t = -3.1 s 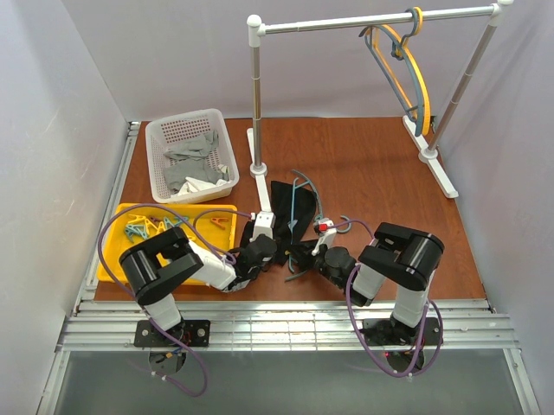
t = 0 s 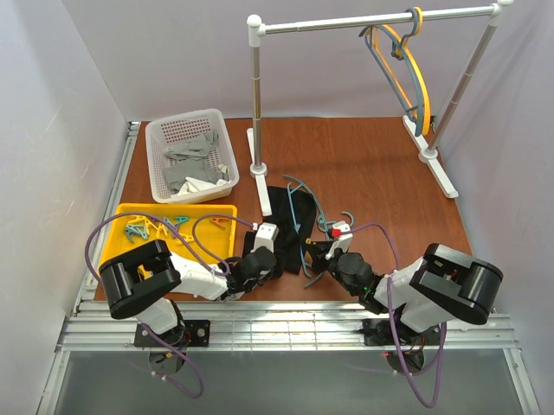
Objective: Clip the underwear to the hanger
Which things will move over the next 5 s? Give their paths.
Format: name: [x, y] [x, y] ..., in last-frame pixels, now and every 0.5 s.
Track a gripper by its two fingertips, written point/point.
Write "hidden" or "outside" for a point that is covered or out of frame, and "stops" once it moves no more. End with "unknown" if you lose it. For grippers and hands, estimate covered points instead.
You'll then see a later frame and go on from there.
yellow clothespin: [310, 242] [306, 248] [296, 231] [275, 222] [271, 231] [272, 231] [272, 235] [286, 241] [293, 256] [298, 272] [298, 275]
left gripper: [275, 244]/[283, 250] [267, 236]/[276, 240] [273, 233]/[283, 244] [274, 231]/[285, 248] [273, 234]/[283, 246] [273, 235]/[279, 241] [268, 239]/[274, 244] [281, 242]/[286, 247] [288, 257]/[292, 264] [291, 276]/[295, 284] [290, 280]/[295, 288]
right gripper: [309, 241]/[308, 247] [306, 247]/[306, 253] [297, 229]/[297, 235] [275, 218]/[277, 224] [270, 228]/[272, 234] [271, 228]/[272, 234] [277, 228]/[278, 235] [292, 232]/[292, 246] [302, 242]/[297, 262] [310, 253]/[298, 279] [310, 257]/[299, 283]

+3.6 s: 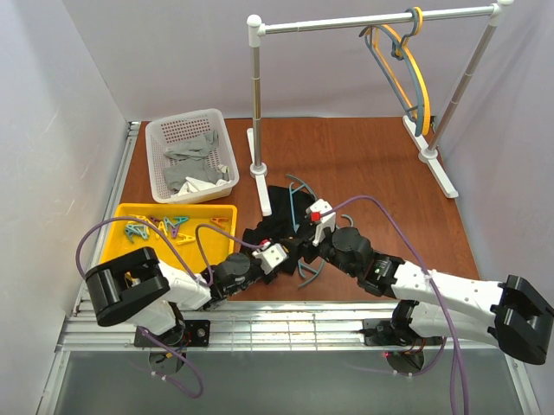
yellow clothespin: [289, 242] [294, 259] [299, 276] [298, 275] [297, 274] stops
left gripper: [285, 242]/[289, 247] [288, 261]/[292, 268] [292, 280]/[295, 288] [290, 280]/[295, 288] [289, 279]/[294, 288] [289, 277]/[293, 287] [288, 277]/[292, 286] stops
right gripper: [295, 233]/[295, 249] [303, 244]/[297, 266] [312, 255]/[299, 283] [309, 258]/[299, 283] [304, 264]/[298, 280] [303, 267]/[297, 277] stops

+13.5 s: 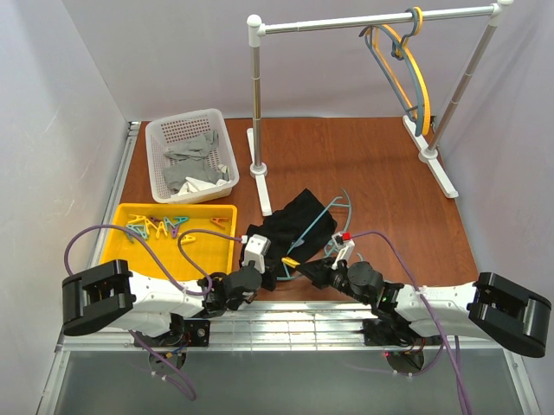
teal plastic hanger: [322, 244] [317, 243] [312, 242] [307, 241] [301, 240] [296, 239] [292, 238] stops
black underwear: [289, 235] [287, 237] [285, 239] [283, 241] [281, 242] [279, 244] stops

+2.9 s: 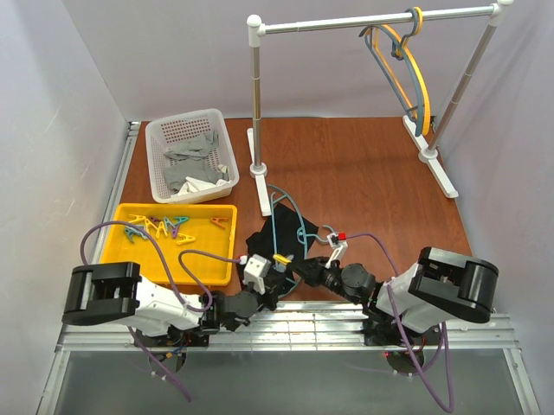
yellow clothespin: [283, 260] [287, 257] [290, 267] [290, 264] [284, 263] [282, 256] [278, 254] [273, 250] [271, 247] [272, 245] [271, 242]
teal plastic hanger: [293, 238] [292, 238] [292, 238] [291, 237] [290, 236] [289, 235] [287, 235] [286, 233] [285, 232] stops
left gripper: [275, 278]/[280, 284] [271, 276]/[276, 281] [267, 278]/[273, 282] [261, 277]/[266, 282] [261, 276]/[266, 281] [260, 275]/[265, 279] [258, 274]/[263, 279] [257, 274]/[262, 278] [257, 273]/[262, 278] [254, 272]/[259, 279] [252, 270]/[257, 279]
right gripper: [290, 260]/[287, 265] [294, 259]/[291, 263] [296, 268]/[293, 272] [297, 264]/[293, 269] [291, 262]/[289, 267] [289, 254]/[287, 259] [284, 252]/[283, 258] [280, 249]/[278, 254] [278, 246]/[276, 252] [278, 244]/[275, 250] [278, 241]/[275, 246]

